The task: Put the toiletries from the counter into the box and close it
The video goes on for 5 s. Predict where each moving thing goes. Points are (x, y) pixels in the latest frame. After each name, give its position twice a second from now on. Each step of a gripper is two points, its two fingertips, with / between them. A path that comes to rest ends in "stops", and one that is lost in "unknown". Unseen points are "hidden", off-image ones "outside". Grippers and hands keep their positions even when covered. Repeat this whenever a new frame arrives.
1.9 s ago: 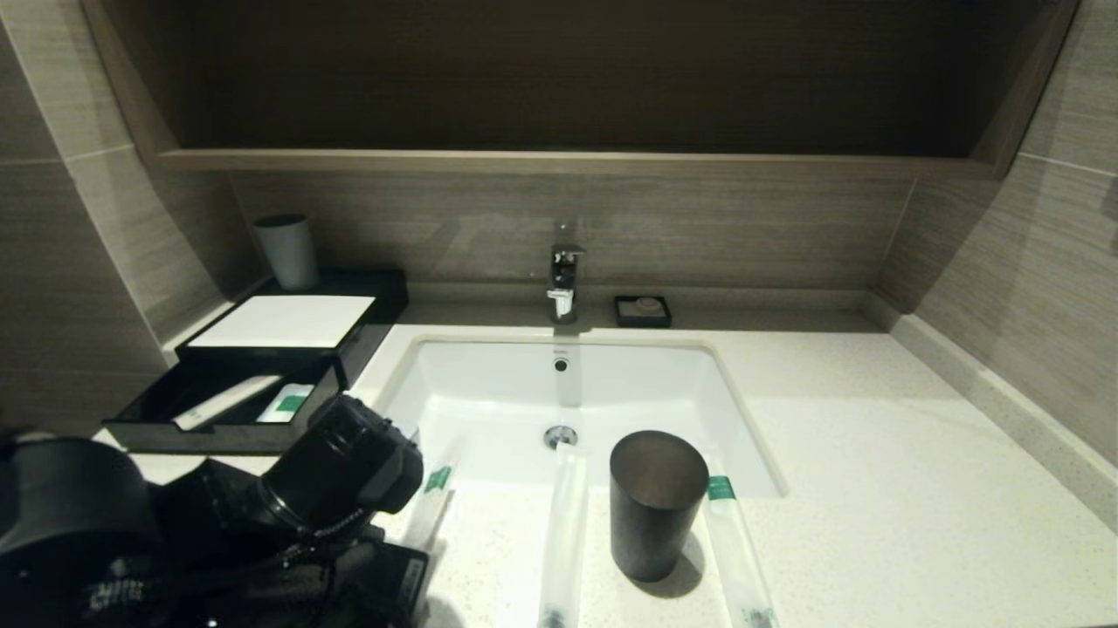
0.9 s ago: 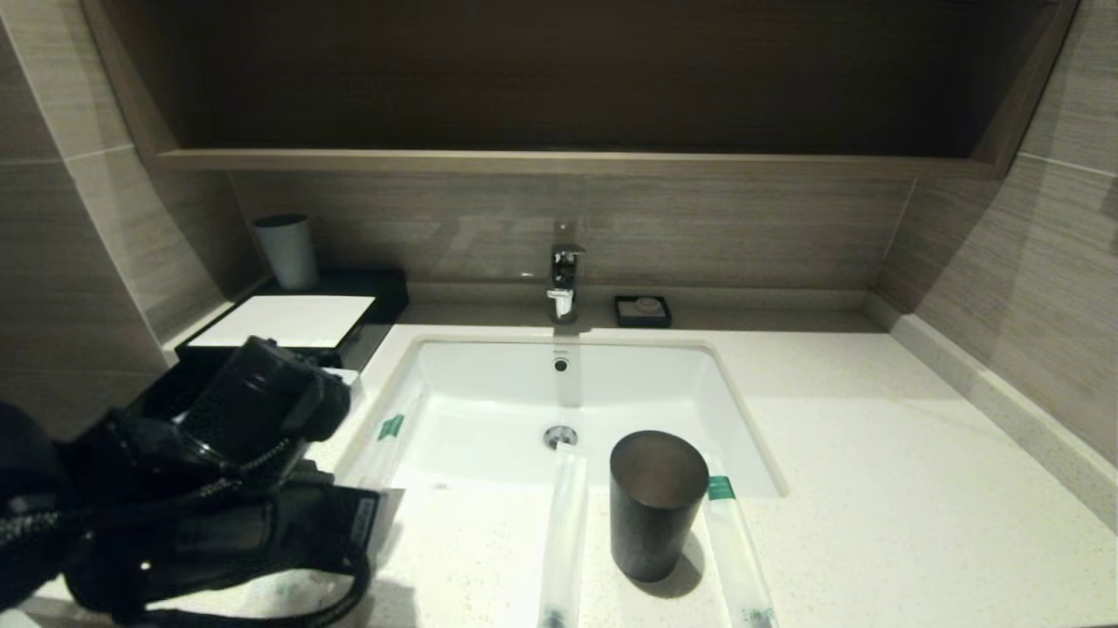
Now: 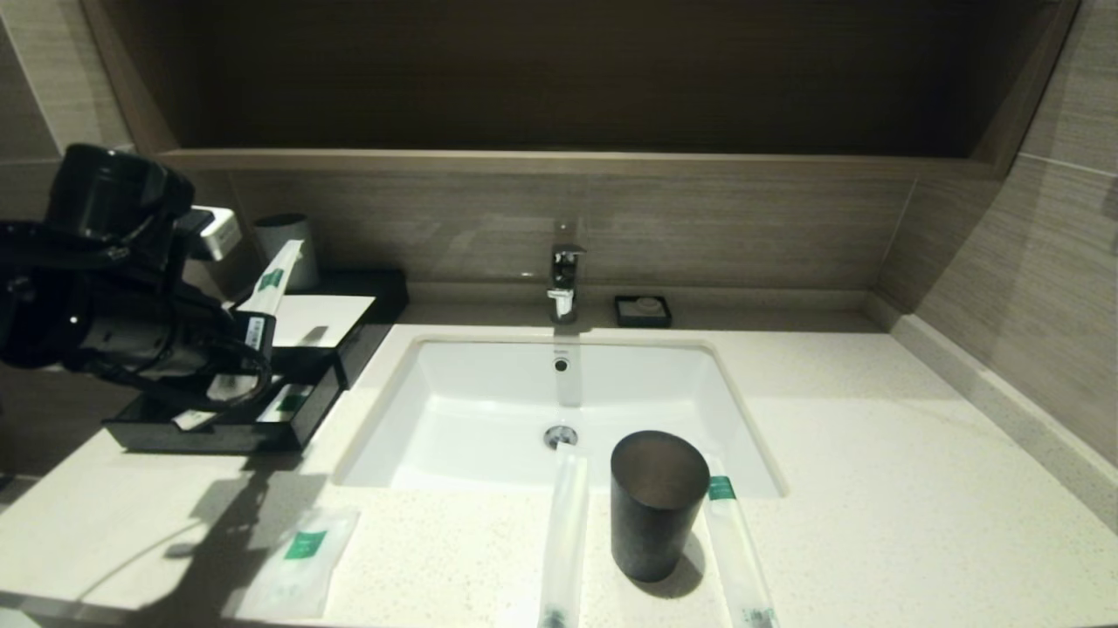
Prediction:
short wrapped toiletry with green label: (253, 321) (163, 311) (123, 310) (107, 314) (134, 330) (126, 349) (111, 368) (111, 388) (117, 401) (136, 401) (157, 397)
robot's left gripper: (276, 321)/(283, 321) (187, 309)/(194, 310) (125, 291)/(134, 292) (103, 305)/(111, 306) (138, 317)/(145, 319) (134, 333)/(141, 334) (106, 354)/(113, 356) (95, 381)/(102, 382) (110, 388)/(117, 389) (140, 385)/(146, 386) (171, 380)/(177, 381)

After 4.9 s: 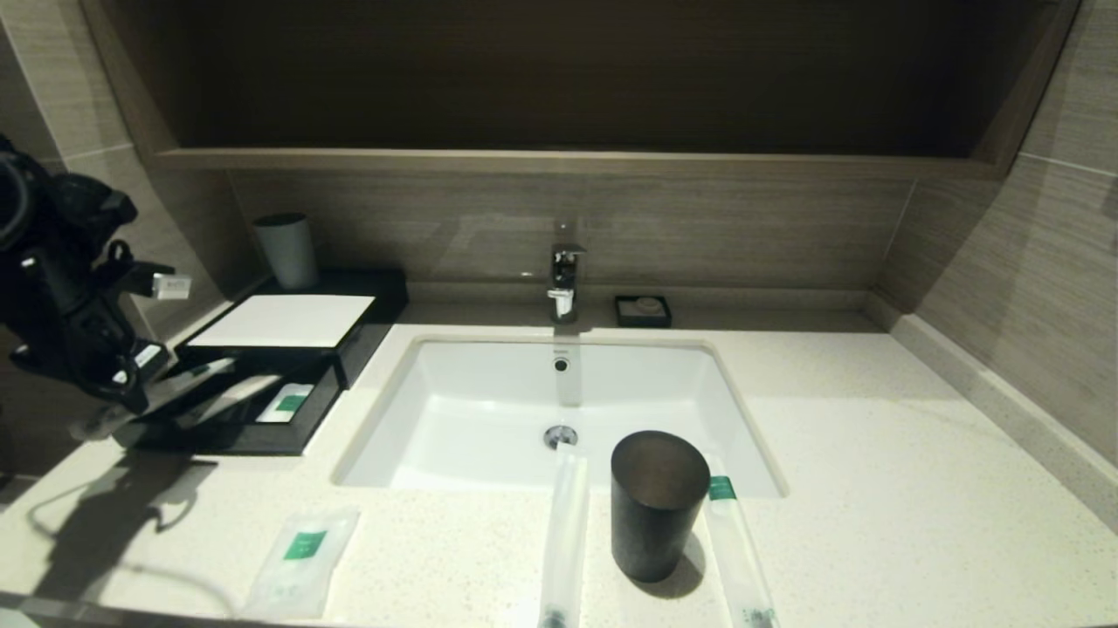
short wrapped toiletry with green label: (154, 398) (166, 395) (176, 392) (185, 388) (194, 384) (198, 382) (200, 384) (203, 395) stops
robot's left gripper: (164, 379)/(170, 380) (182, 375)/(188, 376) (194, 372)/(200, 373) (217, 362)/(222, 363) (227, 359)/(233, 360) (234, 353)/(239, 354) (237, 349)/(243, 349) (223, 347)/(256, 352) (198, 333)/(265, 341) (162, 285)/(250, 291) (205, 285)/(285, 294)

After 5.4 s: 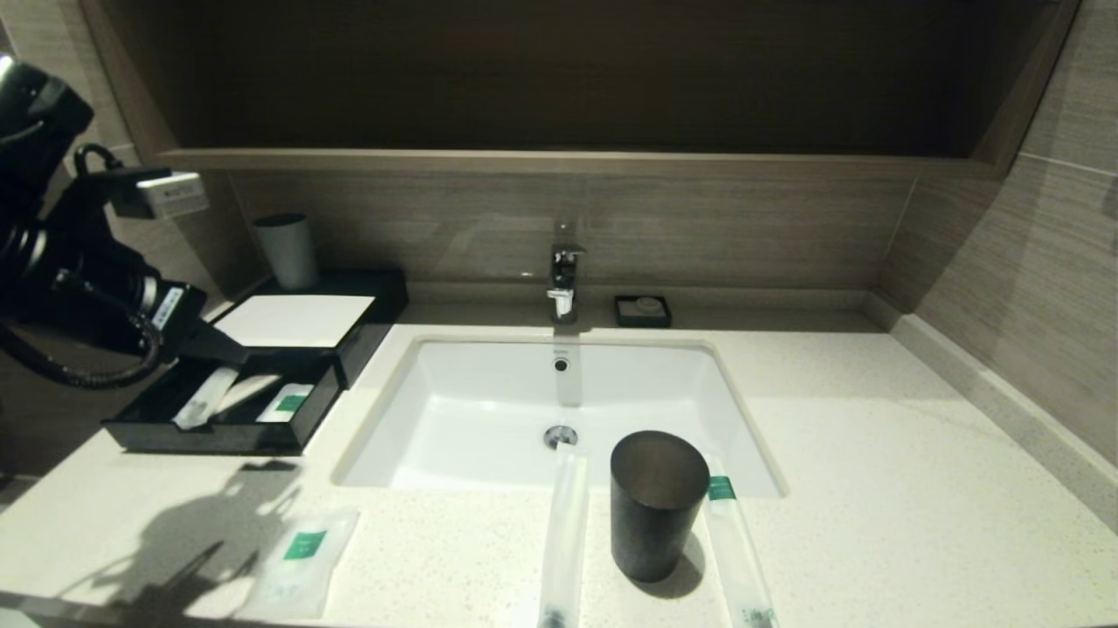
robot's left gripper: (233, 310)/(270, 316) (304, 353)/(307, 353) (376, 432)/(378, 432) (430, 478)/(433, 479) (480, 509)/(482, 509) (517, 514)/(520, 514) (530, 518)/(533, 518) (545, 517)/(548, 518) (558, 513)/(562, 514) (535, 514)/(598, 520) (519, 522)/(622, 536)

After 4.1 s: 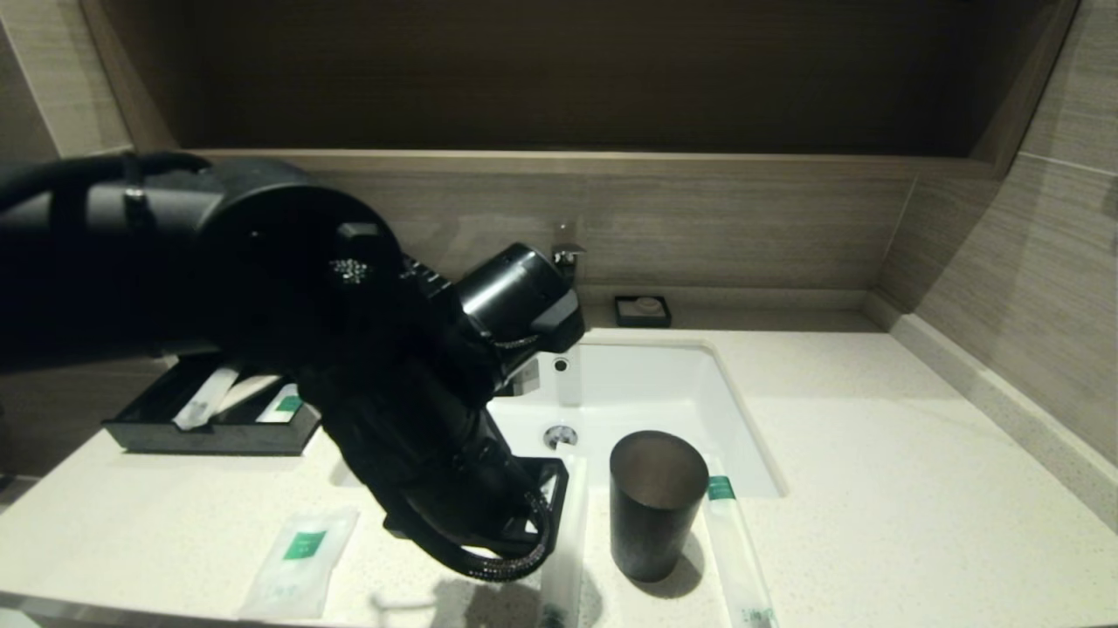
robot's left gripper: (559, 516)/(563, 517) (530, 514)/(607, 521) (517, 526)/(627, 544) (512, 530)/(633, 555) (510, 534)/(633, 563) (521, 546)/(650, 584) (514, 543)/(639, 583) (522, 539)/(645, 578) stops

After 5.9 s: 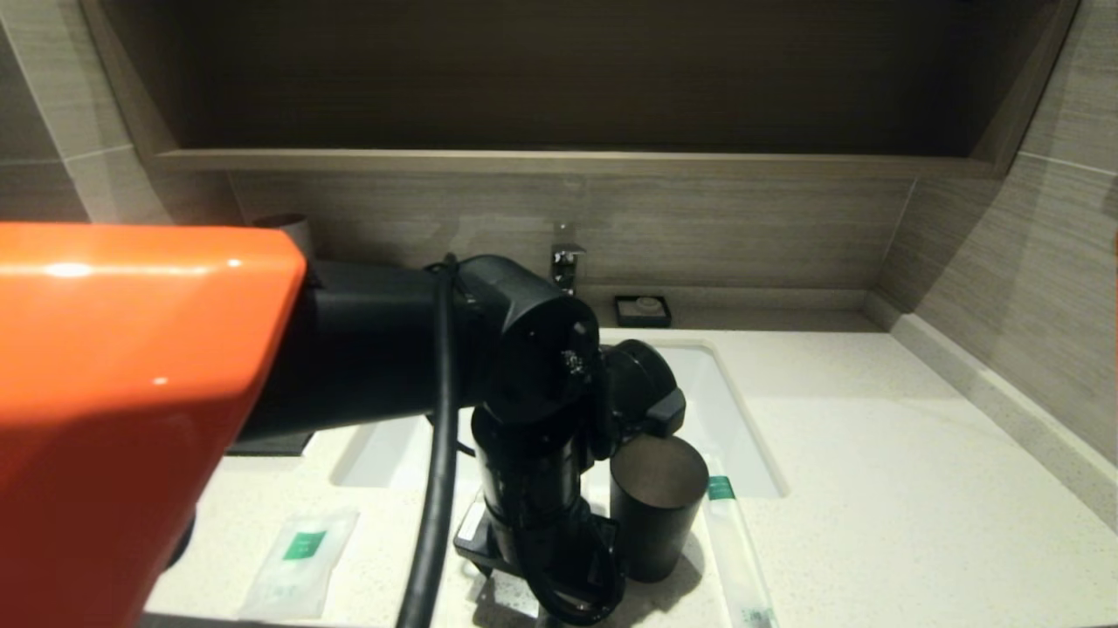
long wrapped toothbrush packet: (564, 543) hidden hidden hidden hidden (564, 543) (564, 543) (562, 543) (557, 543) (551, 544) (534, 531)
robot's left gripper: (530, 536)/(644, 574) (525, 534)/(637, 572) (521, 532)/(632, 571) (520, 532)/(631, 571) (522, 530)/(633, 569) (525, 529)/(636, 566) (526, 528)/(637, 563) (526, 527)/(637, 562) (555, 536)/(606, 552) (578, 542)/(581, 543) (570, 529)/(573, 530)

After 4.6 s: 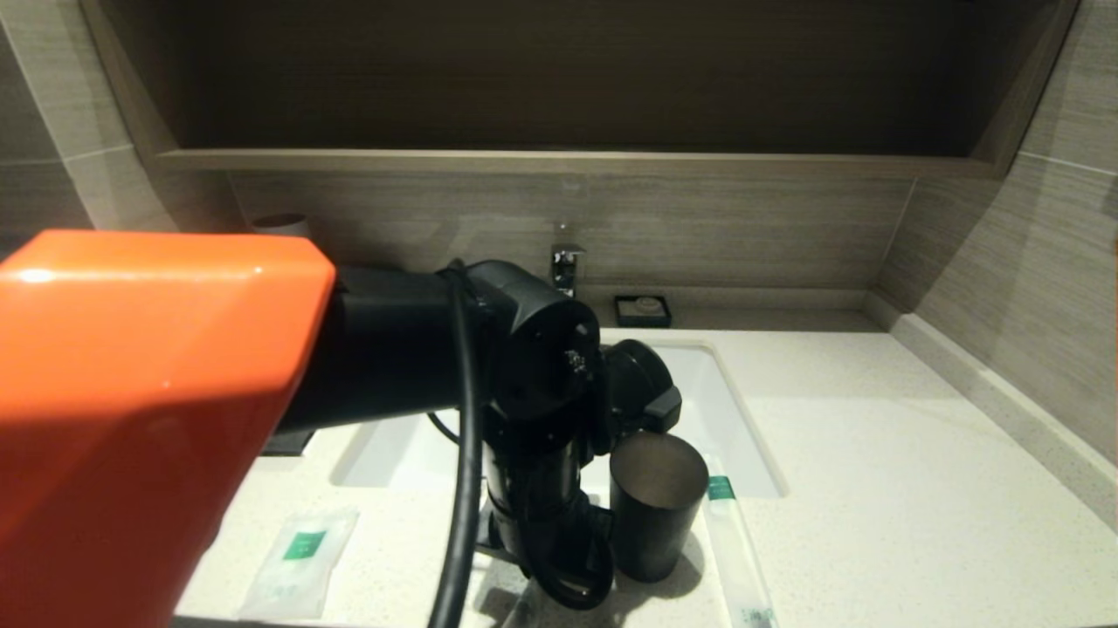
long wrapped toothbrush packet: (550, 544) (528, 525) (472, 466) (401, 404) (310, 365) (244, 357) (195, 374) (192, 389) (189, 405) (190, 414) (199, 410)
robot's left gripper: (578, 541)/(581, 542) (562, 519)/(565, 519) (518, 470)/(521, 470) (436, 395)/(439, 395) (335, 355)/(338, 355) (266, 348)/(269, 349) (220, 363)/(223, 363) (219, 389)/(222, 390) (207, 402)/(210, 402) (195, 409)/(198, 410) (213, 402)/(215, 402)

